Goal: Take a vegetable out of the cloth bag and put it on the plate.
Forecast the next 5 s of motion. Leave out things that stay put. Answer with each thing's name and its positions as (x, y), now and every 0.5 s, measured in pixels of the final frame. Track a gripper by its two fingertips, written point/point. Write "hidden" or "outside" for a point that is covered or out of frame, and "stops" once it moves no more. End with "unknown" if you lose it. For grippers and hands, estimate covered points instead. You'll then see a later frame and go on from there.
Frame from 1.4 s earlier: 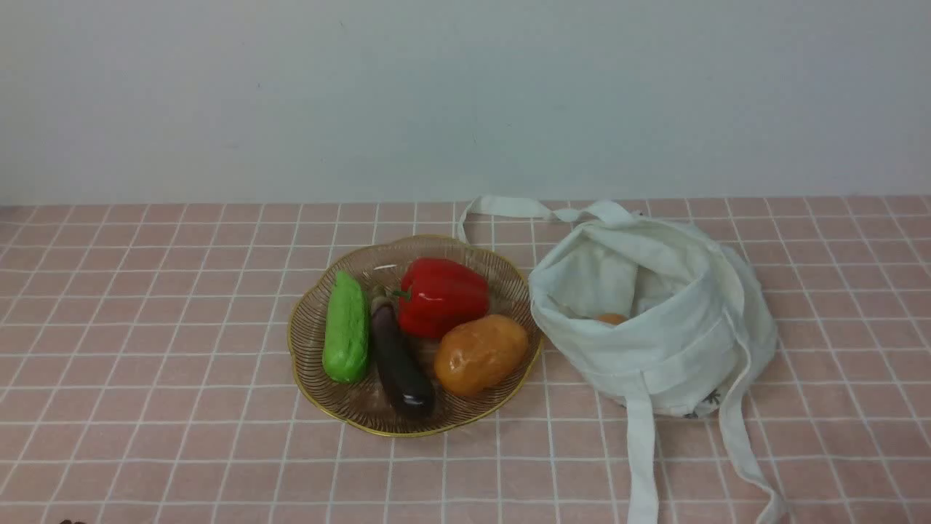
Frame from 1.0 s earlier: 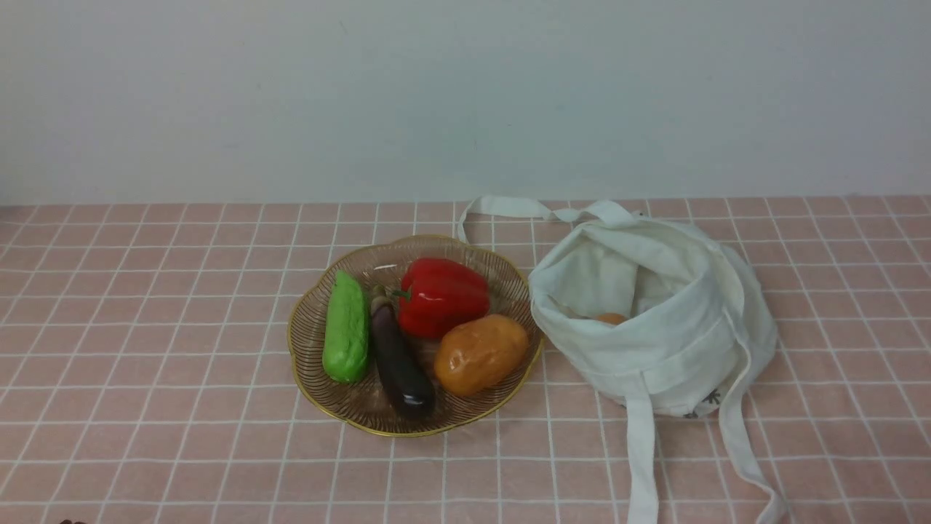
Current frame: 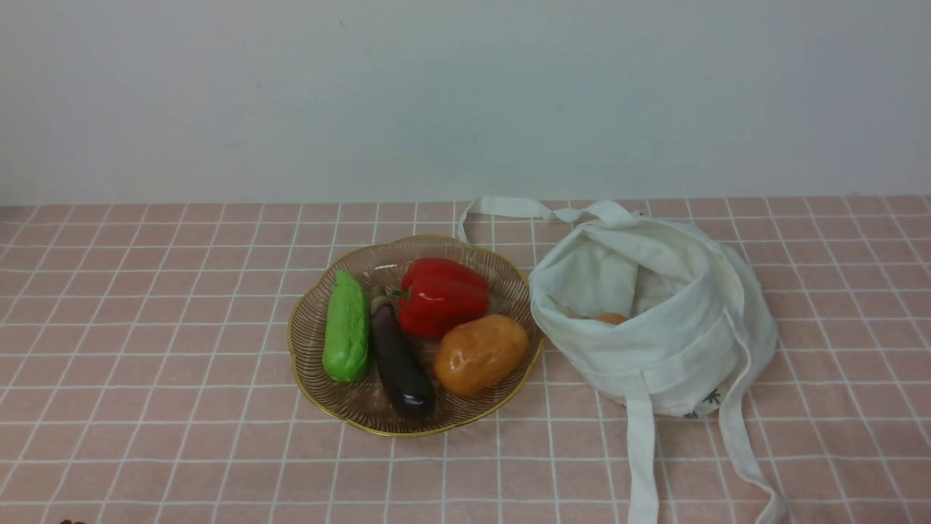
brown potato: (620, 341) (620, 341) (620, 341) (620, 341) (620, 341) (617, 345) (607, 359) (604, 327) (621, 278) (682, 274) (639, 357)
white cloth bag: (653, 314) (653, 314) (653, 314) (653, 314) (653, 314) (653, 318) (652, 331) (645, 313) (658, 273) (735, 263) (685, 344)
robot's right gripper: outside outside outside (829, 213)/(829, 213) (621, 203)/(623, 202) (613, 277)/(639, 258) (629, 375)/(671, 342) (645, 357)/(652, 352) (666, 275)/(667, 274) (753, 200)/(754, 199) (715, 346)/(716, 345)

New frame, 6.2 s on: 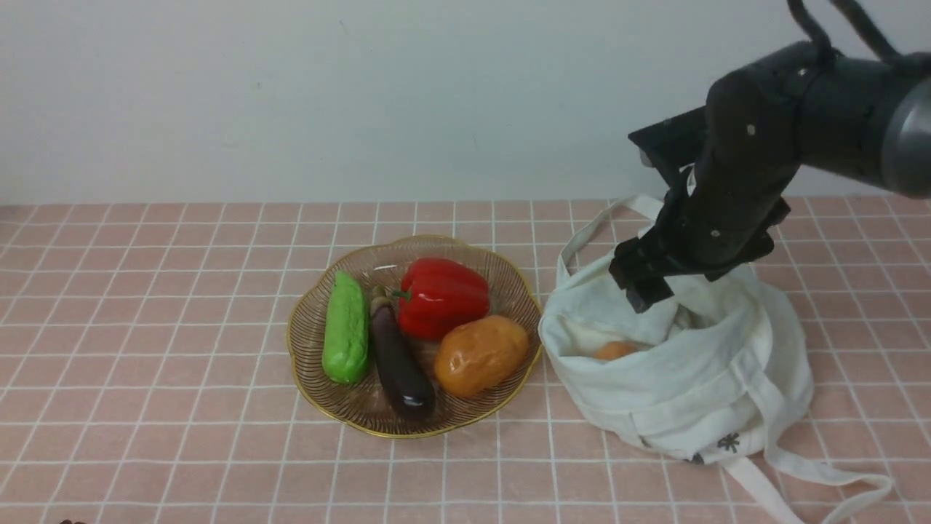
brown potato: (627, 367) (628, 366) (628, 365) (635, 370) (643, 375) (658, 369) (678, 324) (648, 285) (523, 244) (403, 311) (386, 314)
white cloth bag: (678, 354) (678, 353) (678, 352) (681, 355) (684, 359) (688, 360) (696, 349) (697, 356) stops
robot's right gripper: (644, 299)/(706, 272) (615, 384)/(661, 349) (584, 321)/(638, 296) (601, 356)/(653, 333) (603, 376)/(656, 355) (619, 412)/(667, 391) (645, 349)/(695, 322) (603, 267)/(654, 244) (447, 196)/(499, 183) (357, 280)/(409, 263) (383, 168)/(456, 147)

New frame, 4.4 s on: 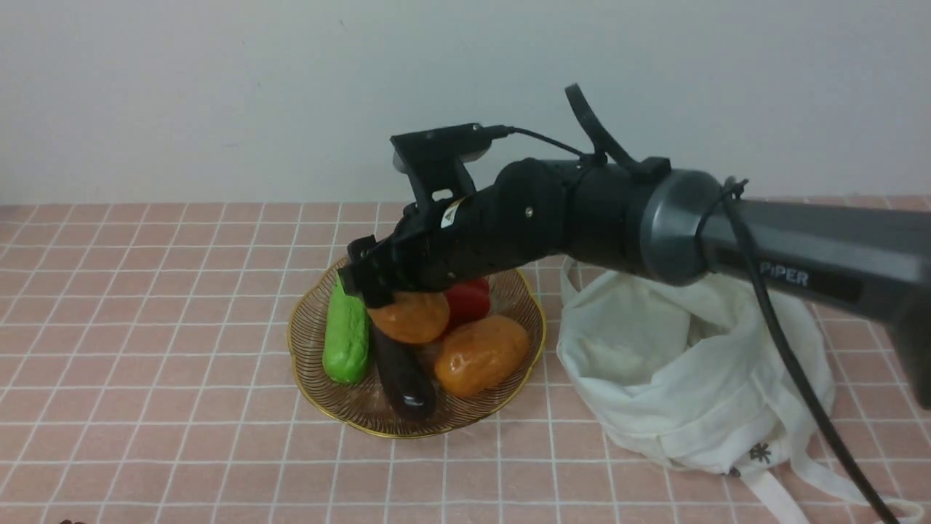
brown potato: (406, 310) (389, 314) (380, 316) stops
robot's right gripper: (354, 280)/(406, 263) (375, 196)/(446, 177) (601, 122)/(641, 94) (701, 265)/(701, 265) (695, 294)/(695, 294) (713, 294)/(713, 294) outside outside outside stops

